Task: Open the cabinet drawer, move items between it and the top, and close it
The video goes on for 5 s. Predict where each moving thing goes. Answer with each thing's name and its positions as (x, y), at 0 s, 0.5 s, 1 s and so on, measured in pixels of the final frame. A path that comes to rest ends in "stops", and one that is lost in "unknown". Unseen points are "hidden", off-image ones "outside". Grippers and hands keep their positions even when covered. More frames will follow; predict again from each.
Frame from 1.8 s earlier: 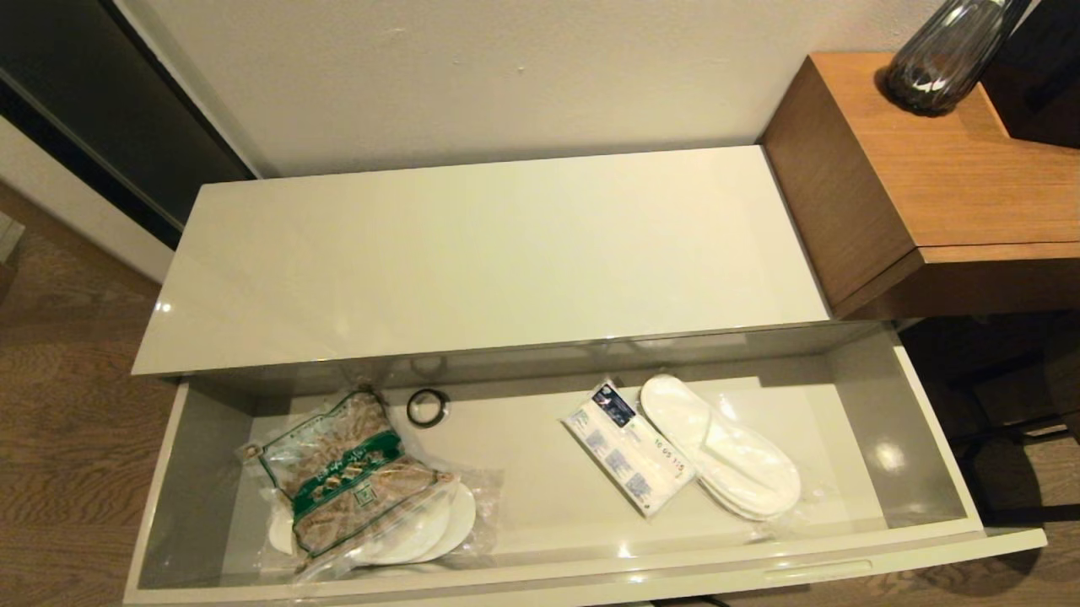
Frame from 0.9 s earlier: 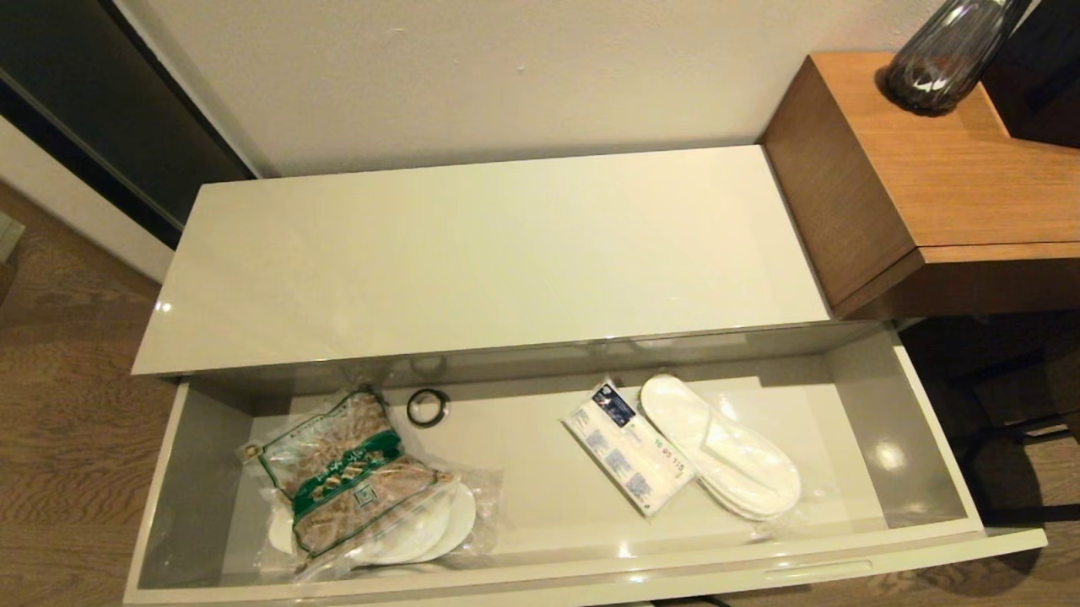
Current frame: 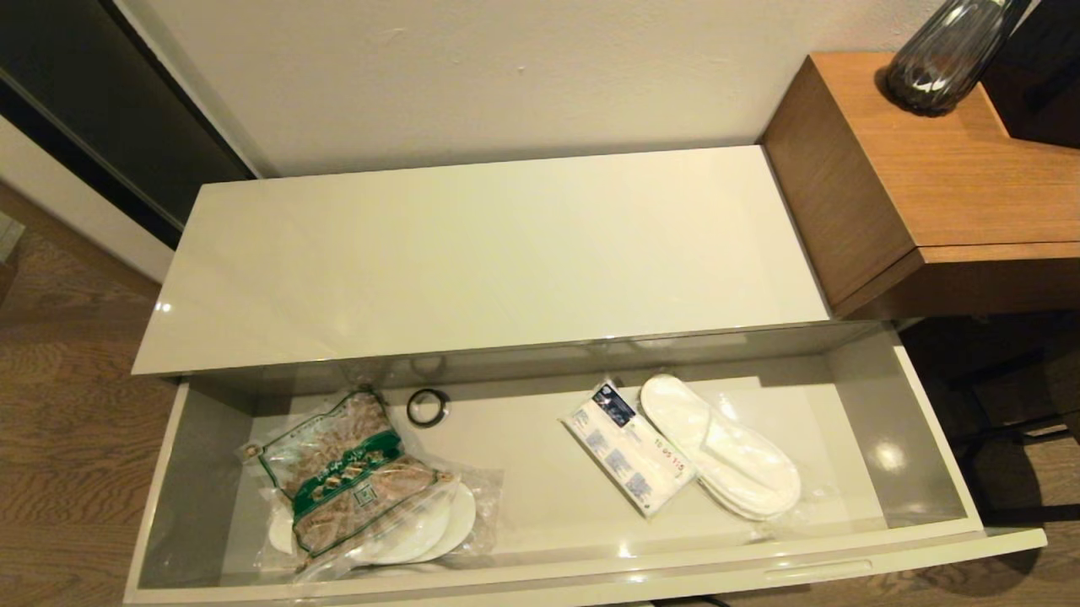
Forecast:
robot's left gripper: outside outside (172, 428) (269, 399) (302, 422) (313, 457) (355, 476) (375, 473) (395, 467) (403, 458) (430, 452)

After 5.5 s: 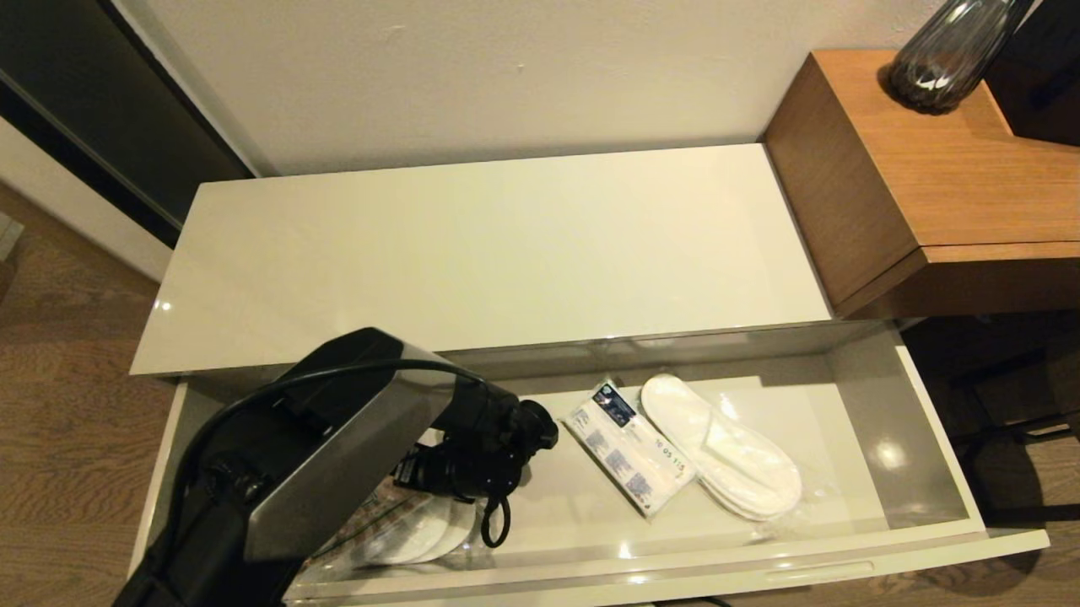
robot's left gripper: (421, 472) (401, 496) (442, 474) (435, 476) (458, 458) (420, 461) (400, 452) (389, 447) (376, 446) (371, 456) (374, 418)

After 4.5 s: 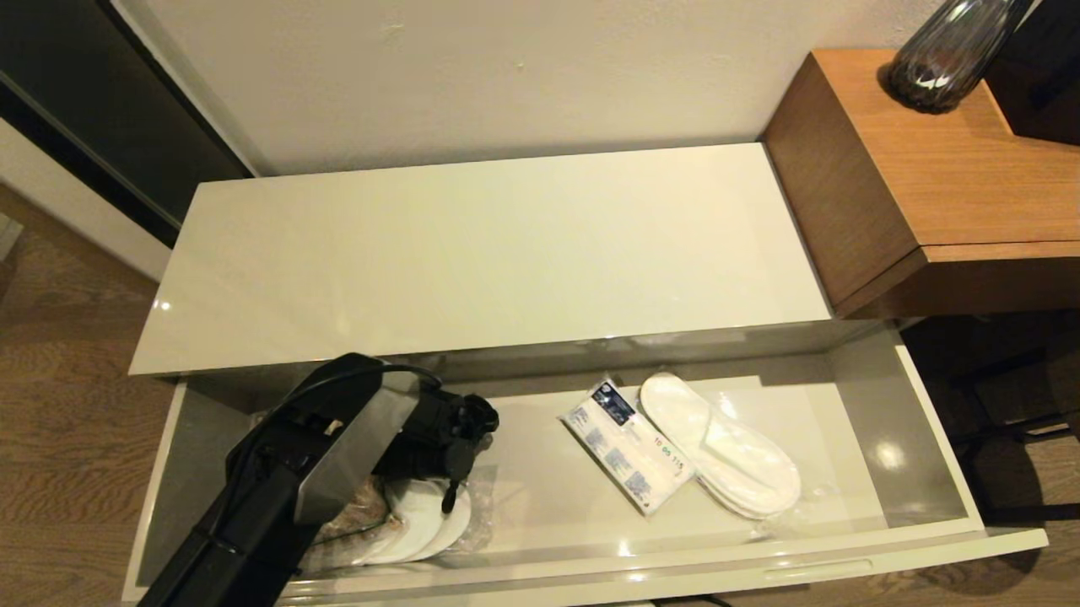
wrapped brown and green sachet: (331, 472) (334, 472) (327, 472) (345, 477) (355, 488) (371, 474) (373, 450) (377, 431) (402, 447) (420, 469) (420, 469)
robot's left gripper: (371, 456) (374, 422) (371, 405) (382, 457) (387, 472) (391, 441) (398, 394) (398, 357) (359, 283) (345, 311) (397, 404)

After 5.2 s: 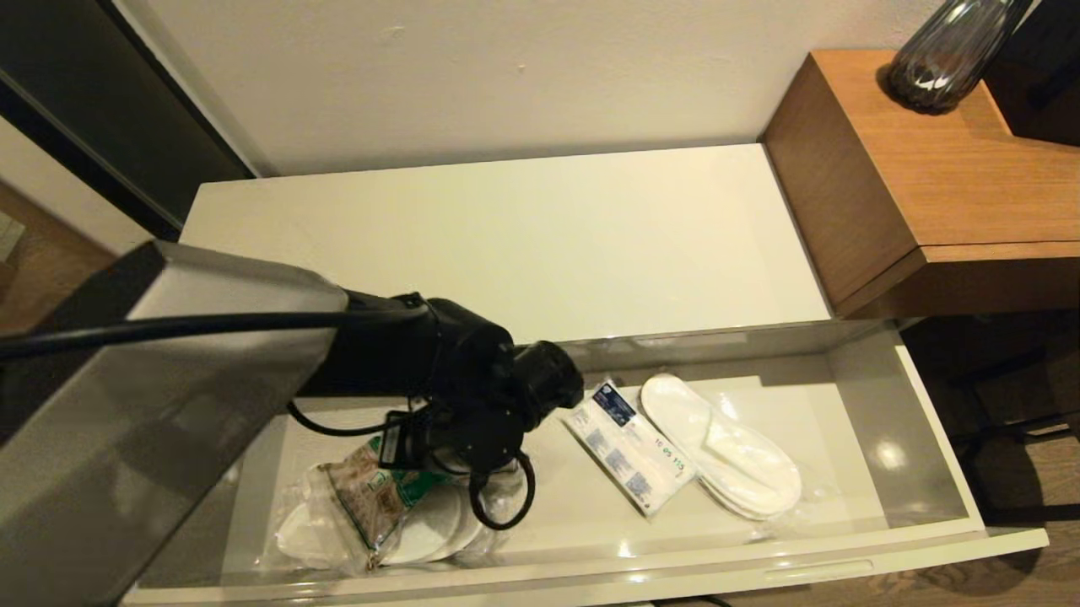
wrapped brown and green sachet: (420, 469) (420, 469) (421, 469) (421, 469) (423, 468) (424, 465) (426, 454) (436, 446) (451, 450) (468, 456) (492, 446)
robot's left gripper: (425, 441) (421, 511) (438, 527) (453, 478) (445, 455) (429, 457) (429, 452) (437, 417) (444, 439) (457, 462) (477, 455)

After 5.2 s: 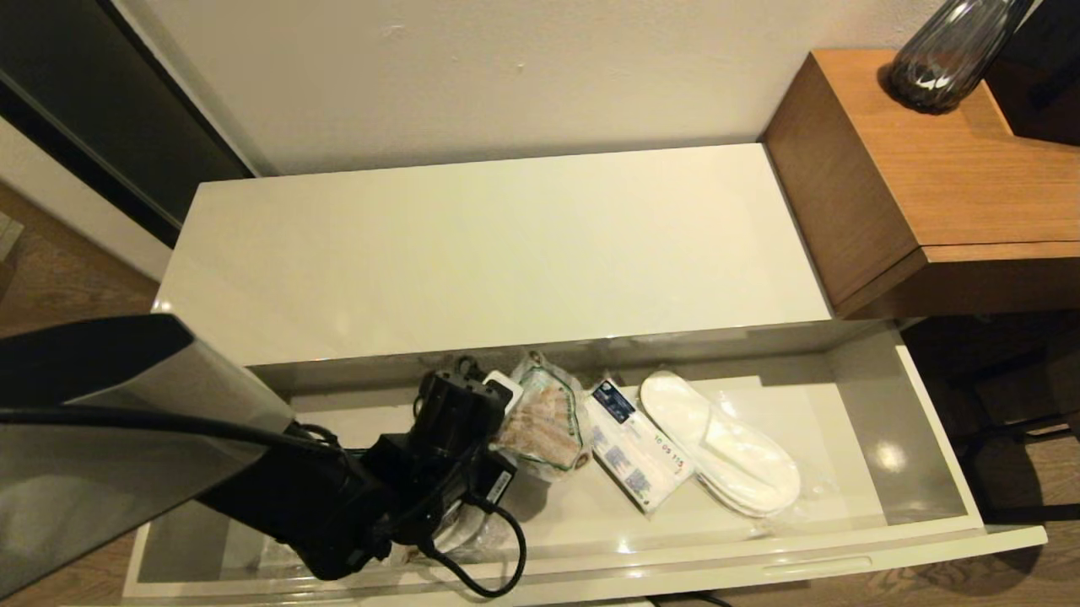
wrapped brown and green sachet: (503, 438) (512, 402) (521, 346) (509, 269) (451, 228) (391, 226) (384, 230) (394, 232) (401, 236) (414, 236) (412, 251)
robot's left gripper: (484, 445) (499, 399) (508, 310) (505, 214) (436, 158) (353, 210) (364, 227) (408, 209) (415, 203) (429, 195) (458, 180)

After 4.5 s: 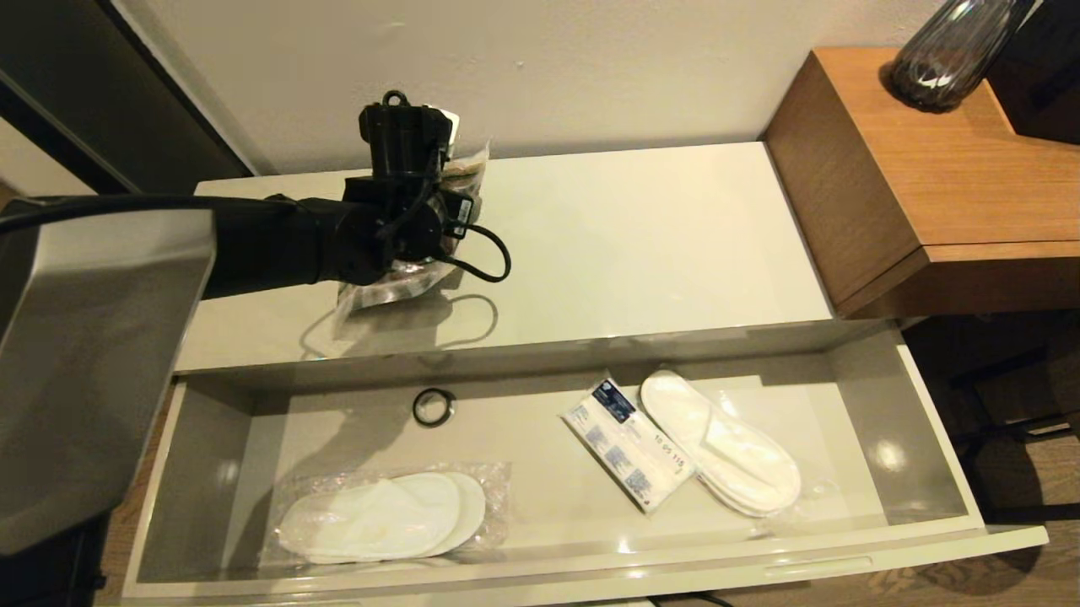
wrapped brown and green sachet: (415, 236) (411, 252) (408, 269) (399, 271) (402, 258) (406, 245) stops
robot's left gripper: (431, 194) (460, 180) (444, 237) (398, 238) (412, 182) (434, 193) (411, 294) (354, 435) (324, 581) outside outside

